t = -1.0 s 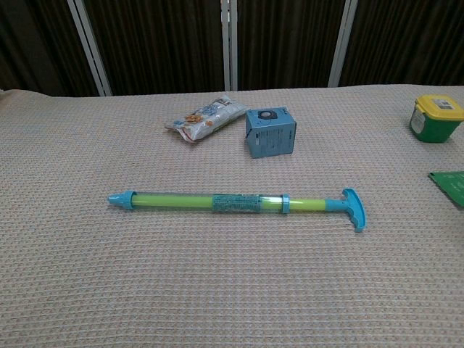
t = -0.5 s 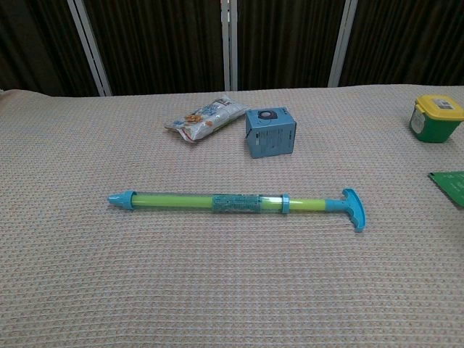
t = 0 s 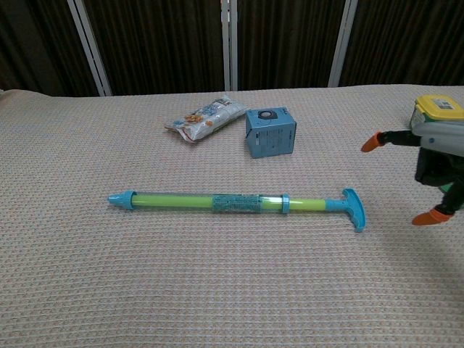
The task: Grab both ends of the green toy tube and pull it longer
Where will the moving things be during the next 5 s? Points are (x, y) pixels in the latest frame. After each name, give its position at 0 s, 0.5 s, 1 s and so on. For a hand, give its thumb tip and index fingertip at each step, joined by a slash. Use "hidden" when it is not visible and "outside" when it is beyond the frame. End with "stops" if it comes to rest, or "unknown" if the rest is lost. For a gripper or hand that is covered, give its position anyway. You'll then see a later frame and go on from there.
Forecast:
green and blue toy water pump tube: (237, 204) (237, 204) (237, 204) (236, 204) (238, 202) (238, 201) (237, 201) (238, 199) (240, 187) (247, 171) (249, 162)
left robot hand: outside outside outside outside (59, 202)/(95, 140) (115, 214)/(137, 175) (146, 218)/(161, 191) (146, 213)/(153, 196) (139, 203)/(143, 187) (112, 192)/(116, 177) (84, 188)/(88, 173)
right robot hand: (413, 222)/(362, 150) (326, 217)/(309, 189) (326, 216)/(315, 199) (324, 211)/(318, 197) (325, 205)/(321, 193) (325, 203)/(321, 191) (324, 204)/(320, 191) (328, 200)/(324, 188) (337, 187)/(332, 175) (366, 168)/(361, 154) (392, 152)/(387, 139)

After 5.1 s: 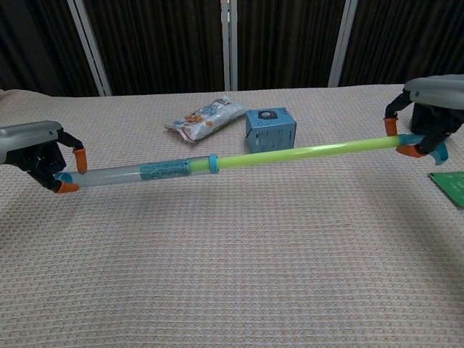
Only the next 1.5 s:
green and blue toy water pump tube: (249, 160) (249, 157) (237, 182) (230, 196)
left robot hand: (78, 187)/(83, 173) (65, 186)/(70, 172) (58, 191)/(74, 145) outside
right robot hand: (397, 149)/(392, 136) (414, 146)/(410, 133) (424, 158)/(400, 112) outside

